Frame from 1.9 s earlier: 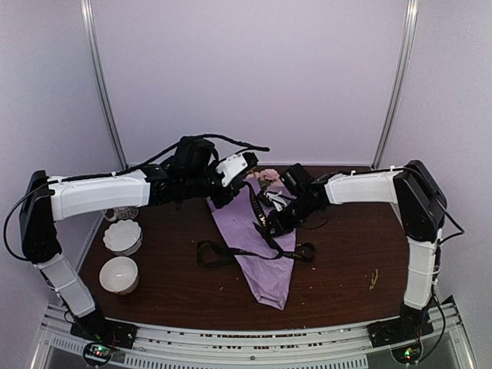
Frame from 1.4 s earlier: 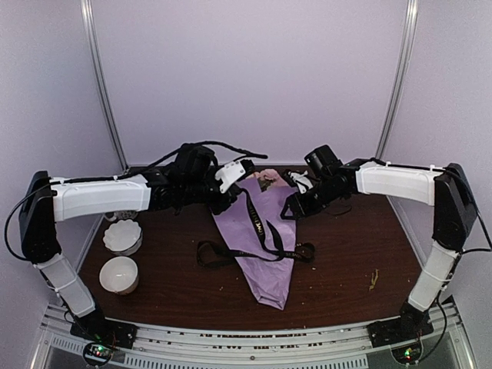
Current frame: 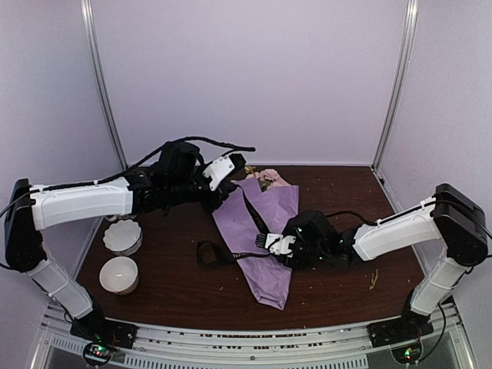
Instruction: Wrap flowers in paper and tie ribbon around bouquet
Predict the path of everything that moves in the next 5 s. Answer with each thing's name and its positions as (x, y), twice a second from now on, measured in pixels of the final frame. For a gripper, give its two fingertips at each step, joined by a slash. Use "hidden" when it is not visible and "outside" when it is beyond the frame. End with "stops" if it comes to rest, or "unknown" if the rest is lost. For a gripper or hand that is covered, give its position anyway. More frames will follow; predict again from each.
black ribbon with gold lettering: (252, 243) (251, 242) (250, 241) (250, 238) (249, 233) (248, 234) (248, 242) stops
robot's left gripper: (235, 188)/(235, 188) (231, 188)/(231, 188) (228, 191)/(228, 191) (220, 211)/(220, 211) (214, 214)/(214, 214) (218, 211)/(218, 211) (223, 184)/(223, 184) (217, 176)/(217, 176) (219, 182)/(219, 182) stops
robot's right gripper: (274, 255)/(277, 241) (274, 243)/(279, 229) (269, 230)/(270, 229) (270, 236)/(270, 236) (257, 195)/(257, 195) (247, 197)/(248, 197) (250, 239)/(250, 239) (264, 254)/(265, 253) (267, 236)/(273, 234) (299, 237)/(308, 235) (295, 263)/(306, 260)

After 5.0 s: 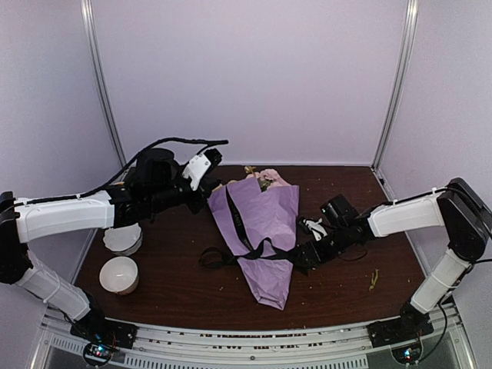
black ribbon with gold lettering: (251, 244) (250, 245) (249, 246) (248, 246) (247, 242) (247, 235) (252, 230) (252, 234) (251, 242) (256, 244) (257, 244)
robot's left gripper: (218, 182)/(218, 182) (218, 183)/(218, 183) (218, 184)/(218, 184) (218, 184)/(218, 184) (210, 183)/(210, 183) (196, 182)/(196, 182) (197, 191)/(197, 191) (205, 196)/(205, 196) (215, 208)/(215, 208) stops
robot's right gripper: (295, 264)/(305, 260) (288, 270)/(297, 267) (289, 276)/(296, 273) (291, 283)/(296, 281) (301, 280)/(301, 280) (311, 224)/(311, 224) (311, 176)/(311, 176) (281, 178)/(281, 178) (311, 231)/(318, 230) (315, 217)/(329, 216) (310, 228)/(318, 240)

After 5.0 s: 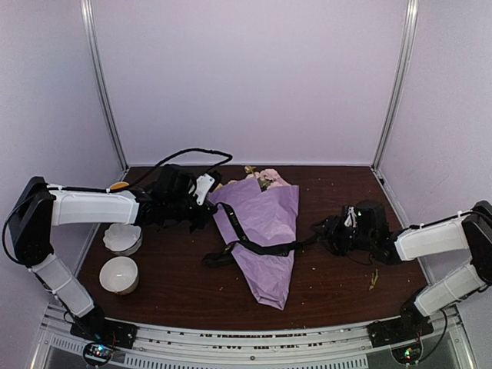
flower bouquet in purple paper: (259, 229) (259, 229) (259, 229) (259, 229) (259, 229) (258, 225) (257, 220) (256, 216) (253, 223) (251, 226) (251, 228)
black ribbon with gold lettering: (257, 244) (256, 244) (255, 244) (255, 232) (251, 223) (254, 224) (259, 228) (263, 232) (260, 242) (258, 246) (268, 240)
robot's left gripper: (216, 210)/(216, 210) (217, 209)/(217, 209) (217, 207)/(217, 207) (215, 200)/(215, 200) (224, 181)/(224, 181) (231, 181)/(231, 181) (146, 203)/(146, 203) (107, 225)/(107, 225) (96, 237)/(96, 237) (92, 236)/(92, 236) (165, 188)/(165, 188)
robot's right gripper: (310, 227)/(317, 239) (306, 235)/(310, 250) (305, 232)/(305, 233) (294, 174)/(294, 174) (262, 149)/(262, 149) (256, 142)/(256, 142) (400, 199)/(401, 199) (426, 219)/(426, 219) (429, 224)/(429, 224) (425, 223)/(425, 223) (350, 124)/(350, 124)

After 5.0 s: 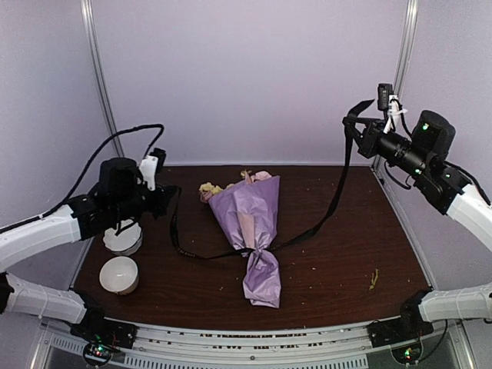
black ribbon with gold lettering: (269, 240) (291, 213) (288, 200) (285, 197) (272, 203) (255, 211) (251, 217) (251, 220) (253, 223) (255, 225) (260, 236)
robot's left gripper: (174, 188)/(174, 188) (220, 201)/(229, 213) (267, 151)/(276, 184) (307, 173)/(308, 177) (286, 152)/(286, 152) (270, 143)/(270, 143) (281, 141)/(281, 141) (282, 145)/(282, 145) (281, 148)/(281, 148) (280, 153)/(281, 155) (224, 204)/(237, 216)
robot's right gripper: (346, 119)/(346, 119) (345, 78)/(346, 78) (307, 79)/(307, 79) (307, 76)/(307, 75) (282, 167)/(292, 156) (259, 259)/(266, 251) (254, 275)/(259, 268) (264, 245)/(271, 230) (291, 183)/(303, 170) (273, 174)/(273, 174) (306, 205)/(307, 205)

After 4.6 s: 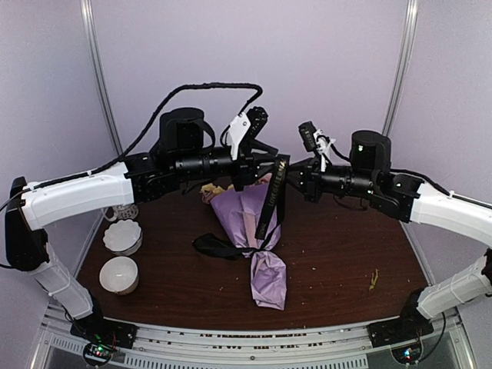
flower bouquet in purple paper: (253, 231) (253, 231) (253, 231) (253, 231) (247, 239) (249, 241) (252, 239) (254, 239) stops
black ribbon with gold lettering: (255, 225) (261, 238) (266, 250) (268, 253) (259, 263) stops
robot's left gripper: (277, 152)/(282, 161) (217, 215)/(230, 227) (205, 244)/(218, 259) (215, 253)/(215, 253) (252, 239)/(252, 239) (263, 235)/(263, 235) (263, 228)/(263, 228) (266, 230)/(266, 230) (256, 223)/(259, 233) (264, 230)/(263, 246) (271, 243)/(271, 244)
robot's right gripper: (278, 172)/(278, 172) (310, 209)/(312, 209) (322, 226)/(333, 231) (332, 215)/(344, 218) (286, 220)/(292, 215) (267, 238)/(272, 232) (258, 248)/(264, 241) (250, 246)/(254, 242) (255, 249)/(255, 249) (260, 258)/(260, 258) (260, 260)/(261, 258)

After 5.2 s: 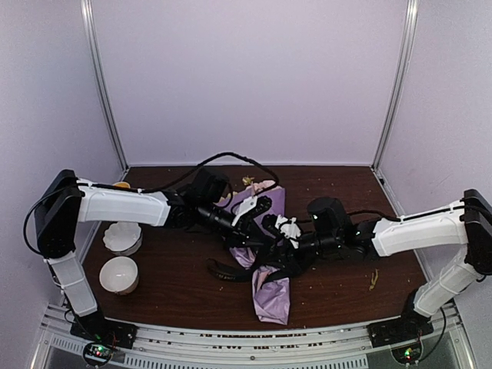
robot's left gripper: (269, 244)/(269, 244) (261, 237)/(261, 237) (260, 236)/(260, 236) (260, 236)/(260, 237) (261, 234)/(261, 234) (260, 236)/(260, 236) stops
robot's right gripper: (263, 261)/(267, 248) (302, 243)/(311, 233) (302, 275)/(312, 265) (289, 276)/(302, 260) (290, 279)/(295, 270) (301, 268)/(305, 262) (296, 272)/(302, 264) (293, 289)/(302, 274) (284, 285)/(292, 270) (280, 276)/(281, 274) (288, 261)/(289, 260)

